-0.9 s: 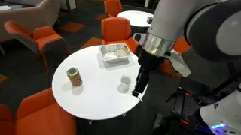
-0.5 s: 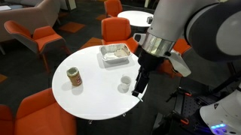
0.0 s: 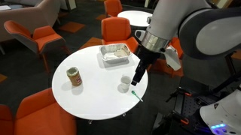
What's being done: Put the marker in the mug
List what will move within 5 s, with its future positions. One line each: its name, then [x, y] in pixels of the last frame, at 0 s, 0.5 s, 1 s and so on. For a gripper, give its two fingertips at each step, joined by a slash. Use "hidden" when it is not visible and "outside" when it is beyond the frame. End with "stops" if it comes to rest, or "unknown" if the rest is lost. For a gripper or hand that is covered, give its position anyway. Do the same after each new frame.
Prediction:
green and white marker: [137, 96] [137, 96] [137, 96] [137, 96] [137, 96] [137, 96] [135, 96] [130, 94] [127, 81] [129, 70] [127, 75]
gripper: [137, 72]/[133, 83] [145, 75]/[139, 83] [144, 82]/[137, 89] [141, 86]/[134, 92] [138, 89]/[132, 94] [135, 91]/[131, 94] [132, 92]/[131, 93] [126, 90]/[124, 91] [123, 75]/[121, 76] [127, 63]/[126, 64] [125, 68]/[123, 69]

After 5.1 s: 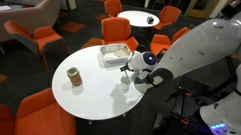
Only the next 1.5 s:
green and white marker: [127, 75] [126, 77] [125, 79] [124, 81]
gripper: [125, 67]/[123, 68] [126, 68]/[124, 69] [124, 69]/[121, 71] [124, 67]/[115, 71]

